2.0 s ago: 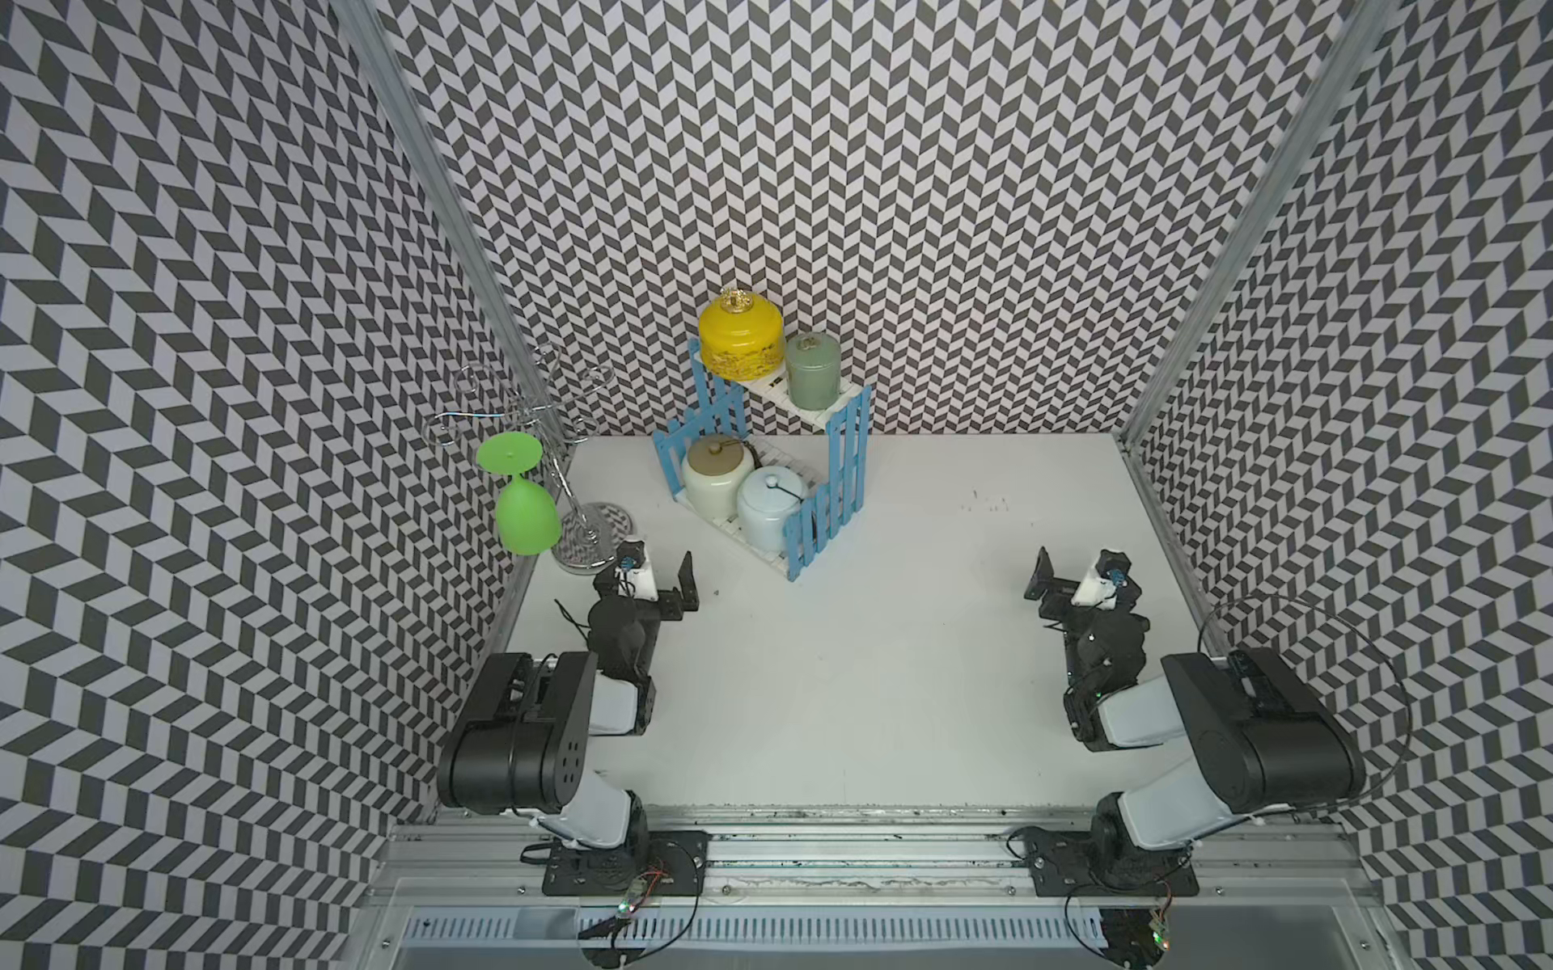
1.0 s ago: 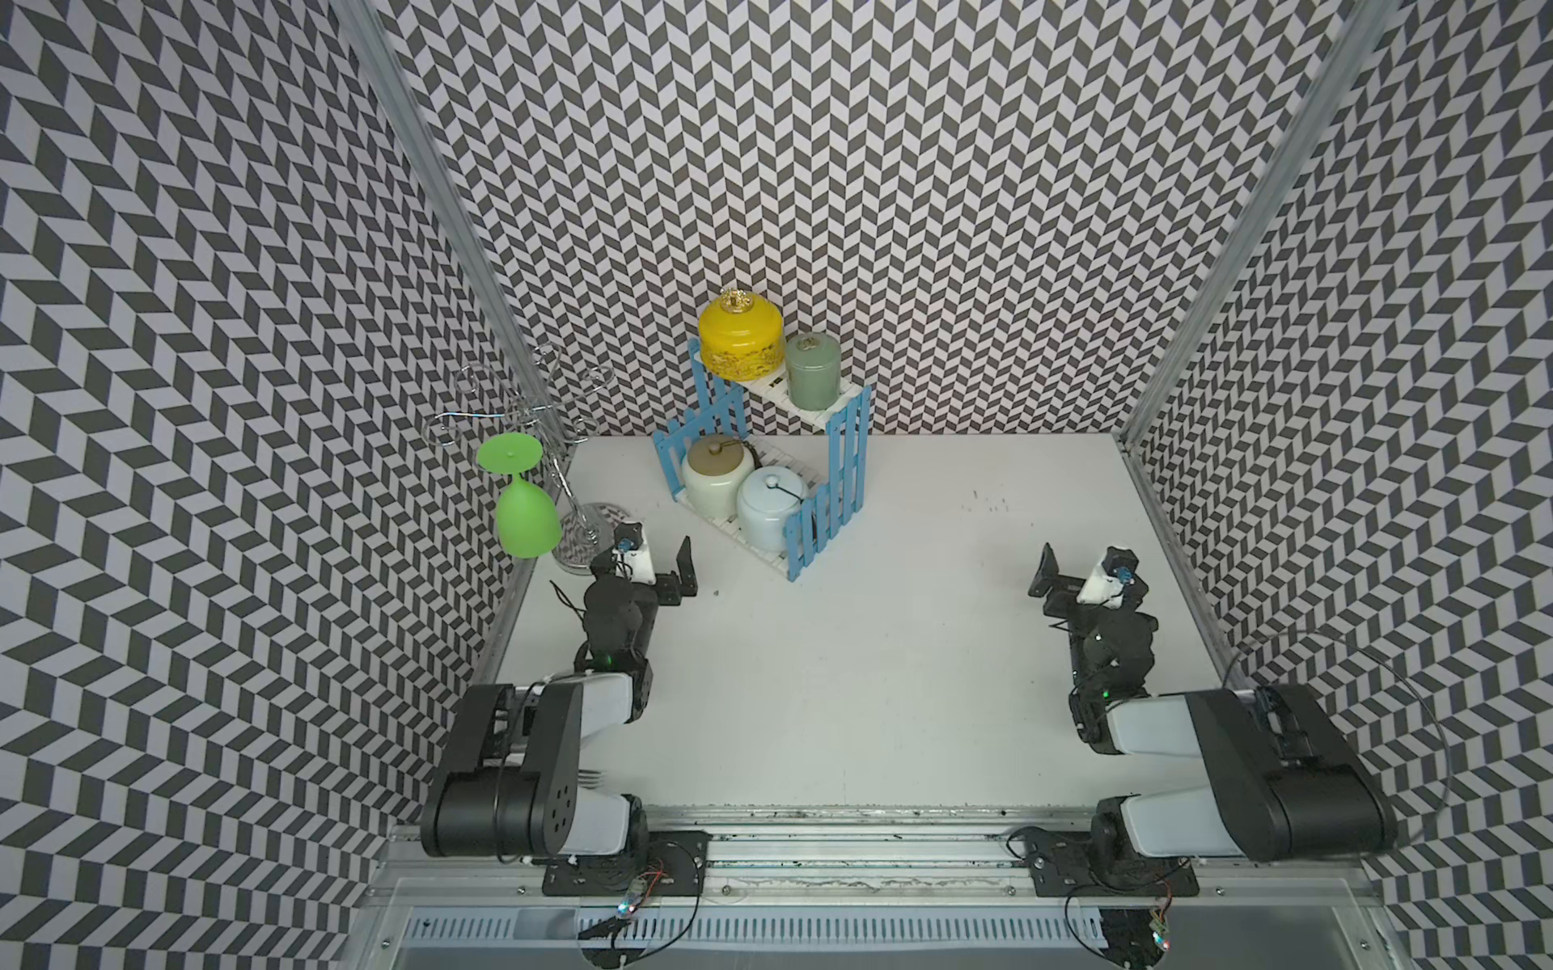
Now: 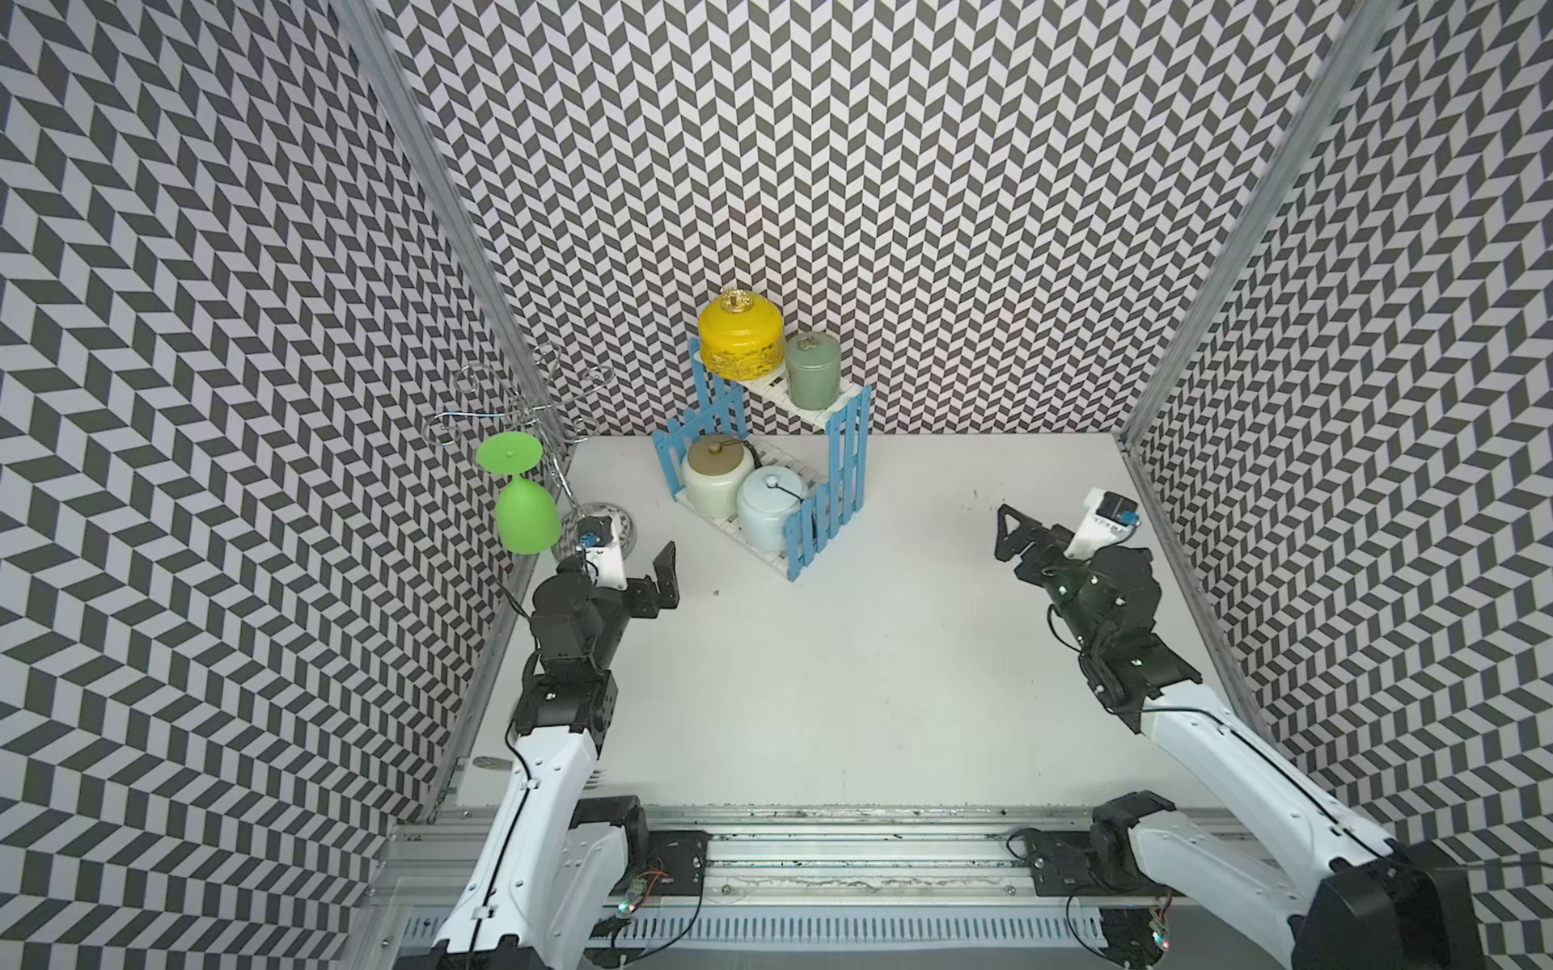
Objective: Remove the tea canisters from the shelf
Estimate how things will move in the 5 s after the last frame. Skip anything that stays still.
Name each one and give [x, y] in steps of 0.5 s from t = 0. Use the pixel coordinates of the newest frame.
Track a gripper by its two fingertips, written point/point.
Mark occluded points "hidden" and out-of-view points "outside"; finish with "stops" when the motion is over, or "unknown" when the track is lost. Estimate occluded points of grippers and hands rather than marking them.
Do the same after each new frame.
blue and white shelf: [767, 458] [767, 458] [767, 458] [767, 458] [767, 458] [769, 457] [784, 454] [808, 458] [832, 463] [852, 467] [865, 474]
yellow tea canister: [740, 335] [740, 335] [740, 335] [740, 335] [740, 335] [743, 334] [756, 335] [775, 346] [796, 357] [815, 367] [826, 375]
green tea canister: [813, 369] [813, 369] [813, 369] [813, 369] [813, 369] [817, 367] [837, 359] [862, 361] [889, 366] [910, 368] [921, 373]
cream canister with brown lid: [716, 475] [716, 475] [716, 475] [716, 475] [716, 475] [719, 476] [738, 481] [761, 496] [783, 510] [805, 518] [817, 525]
pale blue tea canister: [772, 507] [772, 507] [772, 507] [772, 507] [772, 507] [777, 505] [804, 501] [834, 508] [862, 515] [885, 519] [899, 525]
robot's right gripper: [1002, 508]/[1050, 528] [910, 518]/[962, 531] [825, 523]/[880, 532] [775, 512]/[833, 522] [771, 516]/[828, 525] [787, 511]/[840, 522] [835, 500]/[879, 515] [875, 505]/[914, 519] [910, 511]/[943, 522] [937, 512]/[946, 514] [949, 517]/[956, 518]

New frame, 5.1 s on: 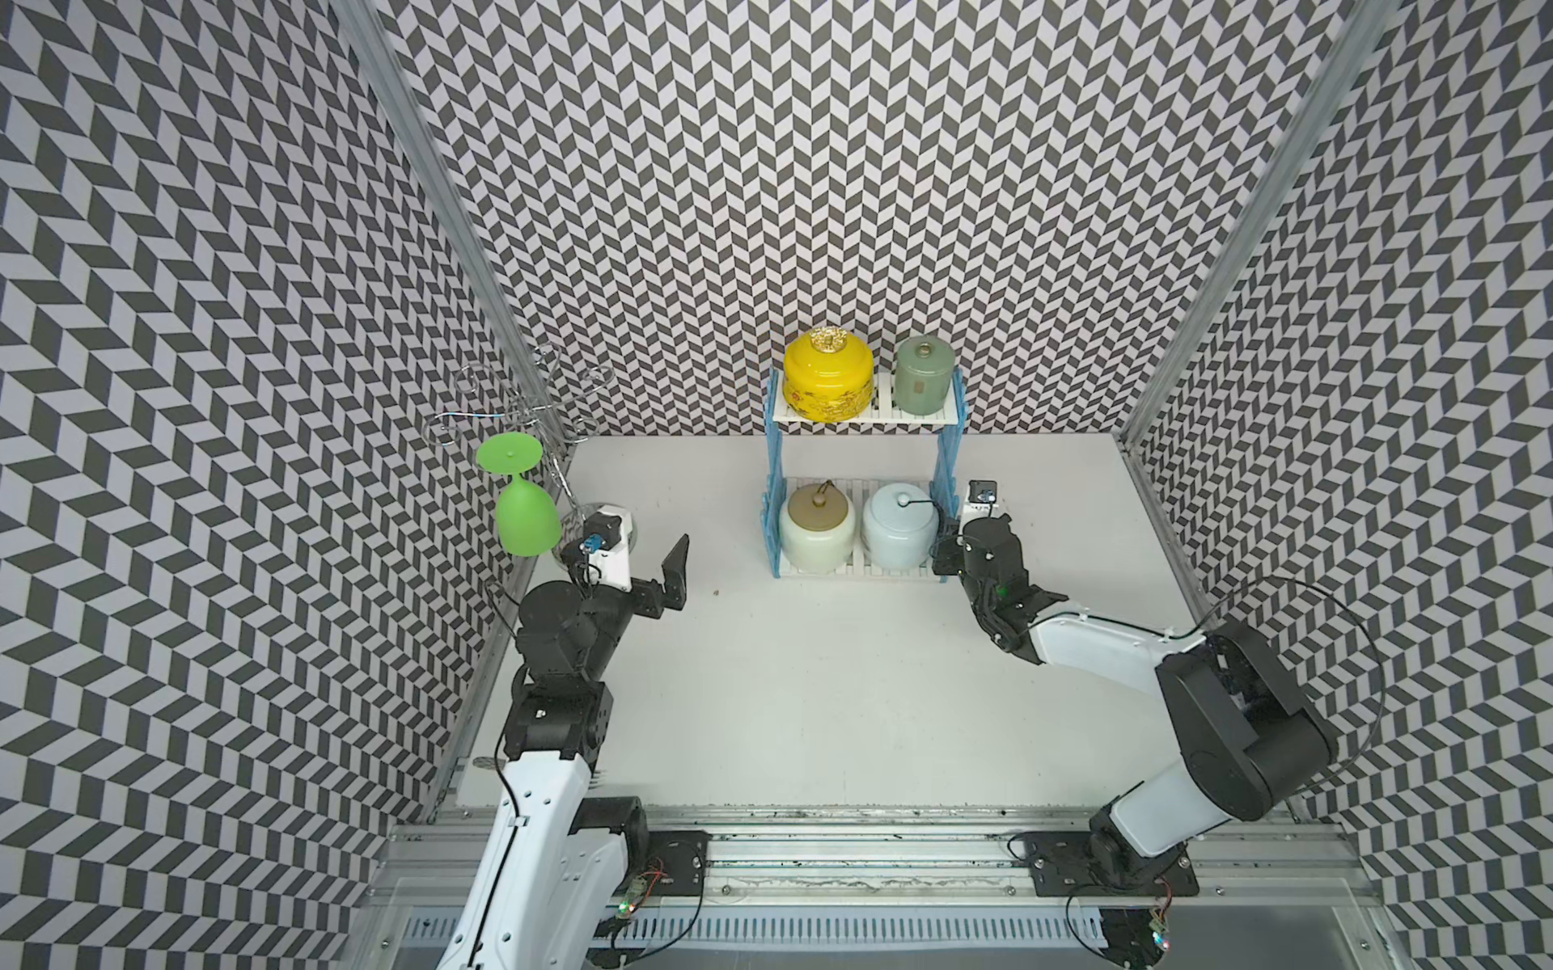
yellow tea canister: [827, 376] [835, 384] [842, 389] [850, 396] stops
green tea canister: [922, 373] [930, 381] [940, 388] [949, 396] stops
cream canister with brown lid: [818, 526] [826, 534] [830, 540] stops
pale blue tea canister: [900, 526] [908, 532] [914, 540] [921, 549] stops
robot's left gripper: [618, 524]/[686, 538] [648, 529]/[711, 555] [655, 534]/[717, 562] [658, 534]/[719, 563] [662, 536]/[723, 566] [667, 538]/[726, 570] [682, 541]/[738, 577] stops
robot's right gripper: [950, 520]/[958, 520] [960, 527]/[967, 527] [967, 535]/[975, 535] [975, 546]/[983, 546] [969, 549]/[996, 549] [967, 480]/[1030, 477] [958, 399]/[1031, 392] [921, 369]/[990, 362] stops

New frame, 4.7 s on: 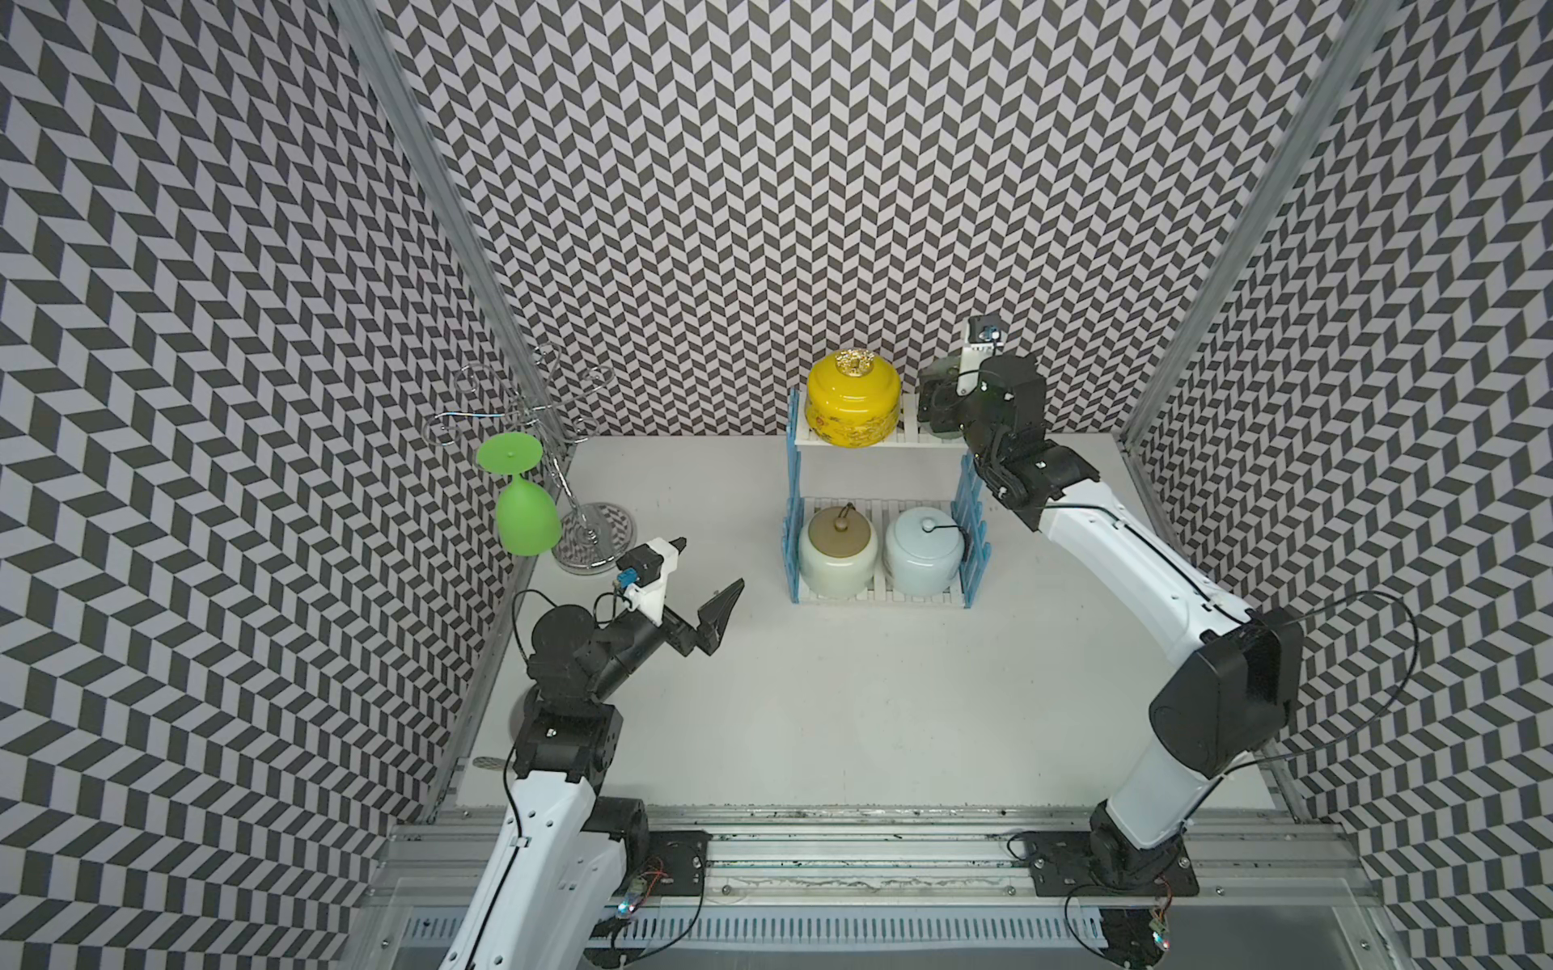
green tea canister: [951, 398] [957, 402] [974, 412] [1011, 469] [1040, 546] [1051, 607] [1040, 632] [1027, 644] [1017, 646] stops
robot's right gripper: [927, 370]/[982, 368] [927, 371]/[982, 368] [948, 383]/[1005, 380] [989, 433]/[1049, 433] [1030, 525]/[1089, 535] [1040, 579]/[1093, 599] [1028, 610]/[1080, 628] [1011, 614]/[1064, 628] [1000, 609]/[1051, 625] [1000, 615]/[1051, 630] [997, 597]/[1059, 616]

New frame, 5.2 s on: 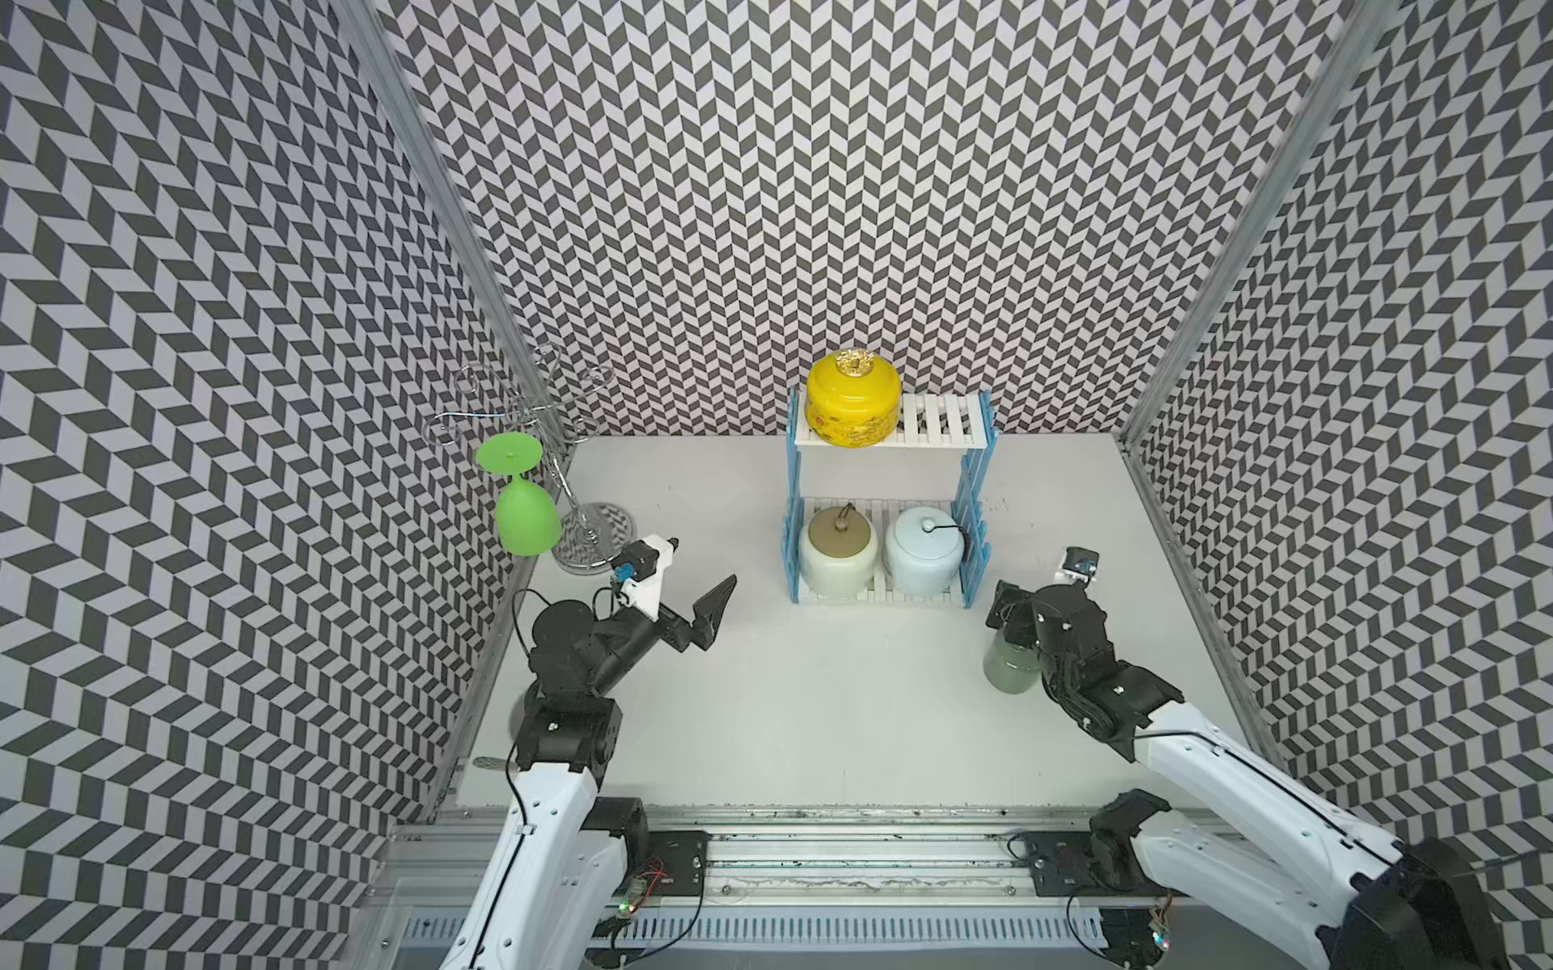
robot's left gripper: [677, 542]/[733, 578] [680, 543]/[735, 579] [677, 484]/[733, 523] [706, 395]/[760, 433] [776, 328]/[824, 370] [814, 300]/[849, 340] [833, 315]/[857, 349] [861, 336]/[876, 362] [865, 347]/[871, 358] stops
robot's right gripper: [999, 584]/[1062, 602] [1015, 545]/[1085, 555] [1024, 540]/[1100, 535] [1037, 570]/[1114, 561] [1053, 578]/[1130, 572] [1060, 577]/[1137, 572] stops

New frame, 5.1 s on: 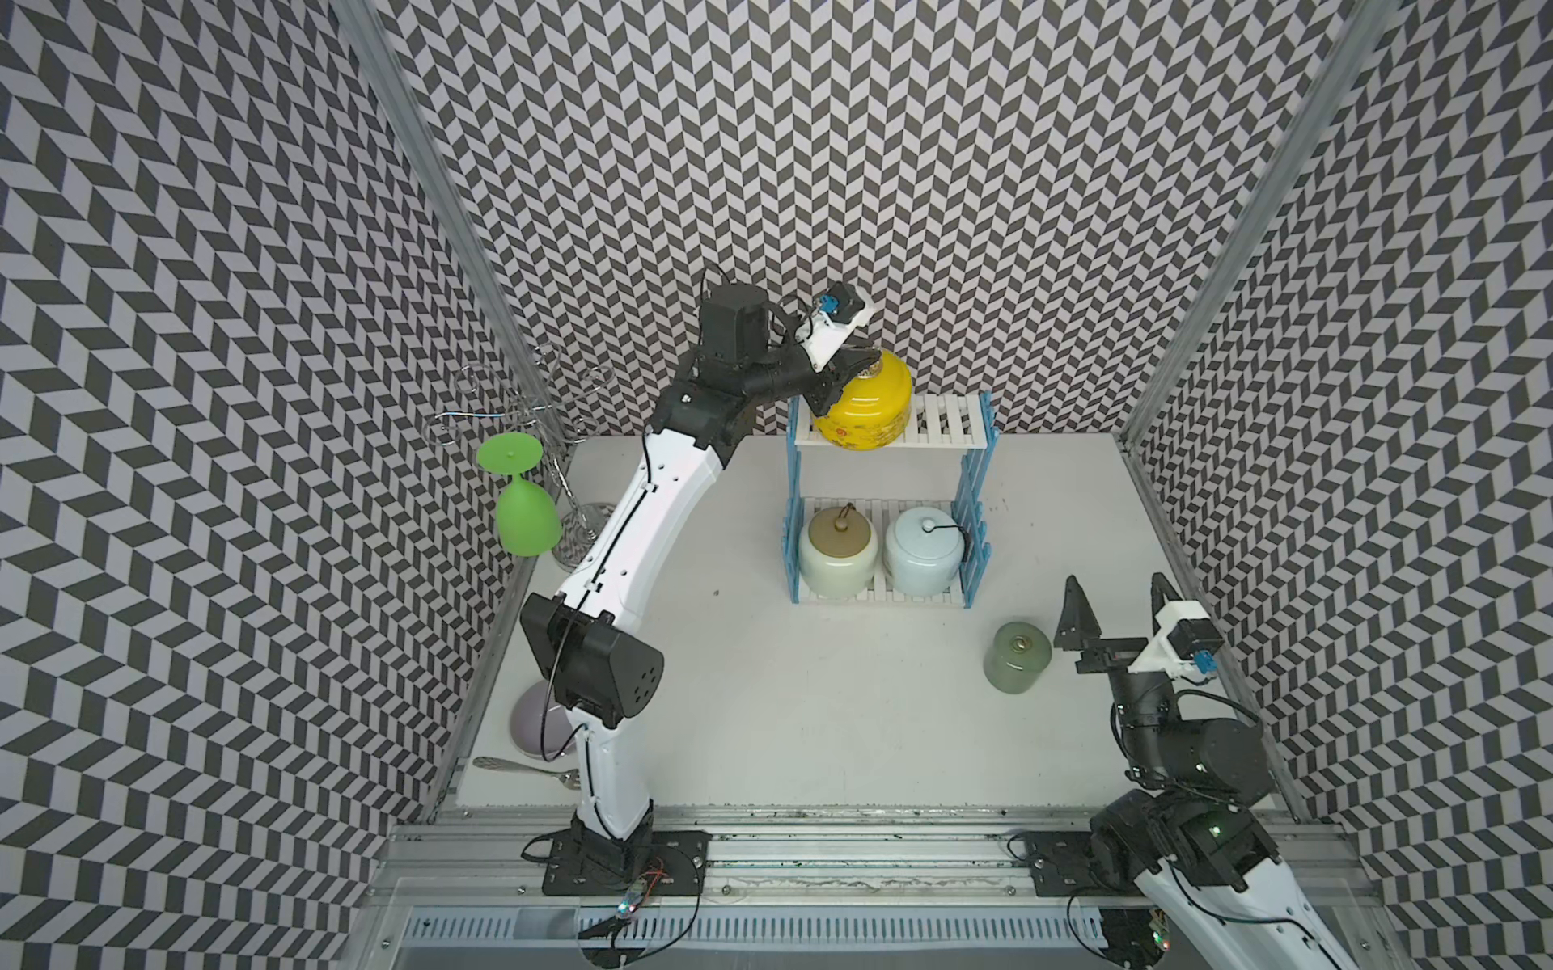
yellow tea canister: [861, 398] [888, 422] [903, 506] [909, 573] [914, 620] [918, 658] [923, 668] stops
robot's left gripper: [872, 342]/[878, 351] [893, 358]/[899, 369] [914, 460]/[919, 472] [926, 535]/[930, 546] [915, 613]/[919, 623] [929, 624]/[932, 634] [946, 631]/[949, 641] [961, 636]/[964, 646] [959, 639]/[963, 649] [951, 609]/[965, 646] [934, 597]/[957, 655]

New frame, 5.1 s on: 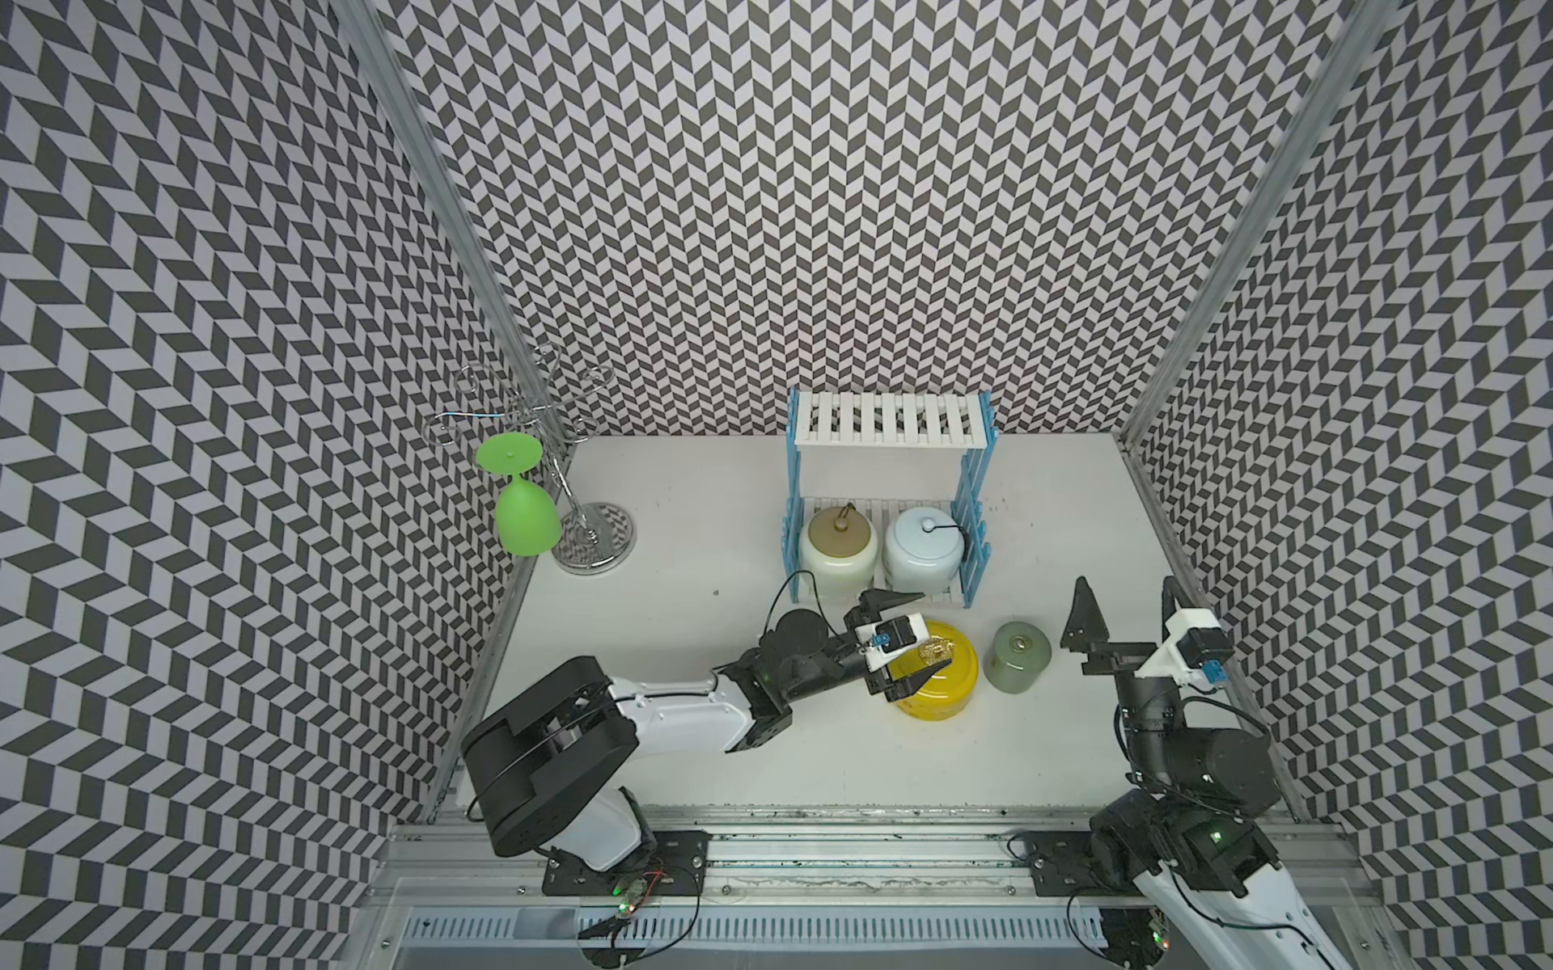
robot's left gripper: [925, 598]/[950, 661] [868, 585]/[898, 656] [800, 561]/[837, 625] [741, 553]/[788, 608] [677, 550]/[737, 587] [618, 545]/[688, 562] [604, 542]/[678, 556] stops
robot's right gripper: [1076, 579]/[1157, 577] [1069, 578]/[1149, 576] [1062, 578]/[1140, 574] [1035, 583]/[1110, 568] [999, 567]/[1066, 541] [937, 552]/[996, 532] [894, 531]/[950, 522] [891, 516]/[947, 516] [900, 510]/[947, 512] [908, 502]/[936, 503] [915, 501]/[925, 501]

